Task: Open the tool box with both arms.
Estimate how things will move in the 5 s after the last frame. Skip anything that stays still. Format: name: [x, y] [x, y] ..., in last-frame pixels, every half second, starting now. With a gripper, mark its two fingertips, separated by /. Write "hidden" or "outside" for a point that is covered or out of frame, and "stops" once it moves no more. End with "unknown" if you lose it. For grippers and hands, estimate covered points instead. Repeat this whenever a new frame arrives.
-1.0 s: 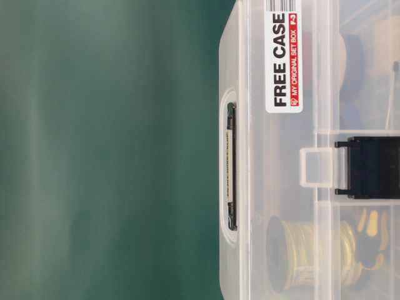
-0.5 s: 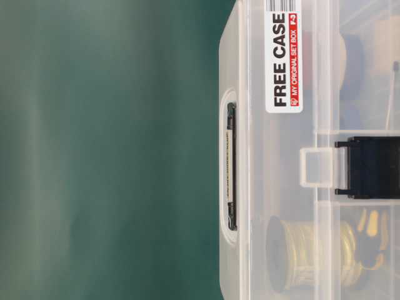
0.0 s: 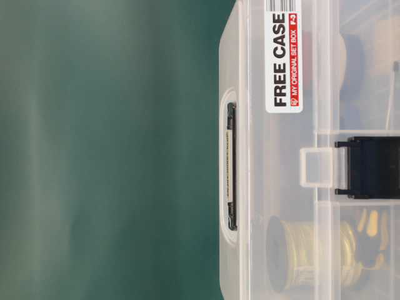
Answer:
translucent plastic toolbox lid: [265, 163] [265, 163] [264, 163] [253, 163] [225, 162] [201, 161] [193, 161] [191, 161] [194, 161] [200, 162] [205, 163]
left gripper: outside outside outside outside outside outside outside outside [166, 292]/[161, 292] [177, 283]/[172, 283] [183, 280]/[178, 279]
right gripper: outside outside outside [228, 3]/[224, 4] [199, 4]/[194, 6] [173, 7]/[168, 8] [163, 12]/[158, 13] [167, 19]/[162, 21] [175, 29]/[170, 30] [180, 38]/[175, 40] [186, 42]/[181, 44]

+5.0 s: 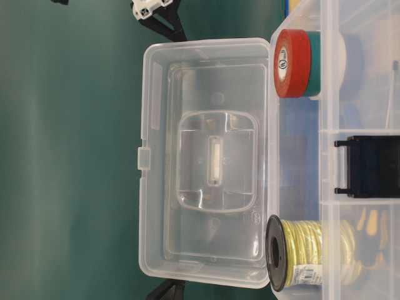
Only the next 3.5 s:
translucent plastic toolbox lid: [206, 163] [216, 163] stops
right gripper: [186, 42]/[181, 44] [186, 14]/[181, 16] [192, 13]/[187, 17] outside outside outside outside outside

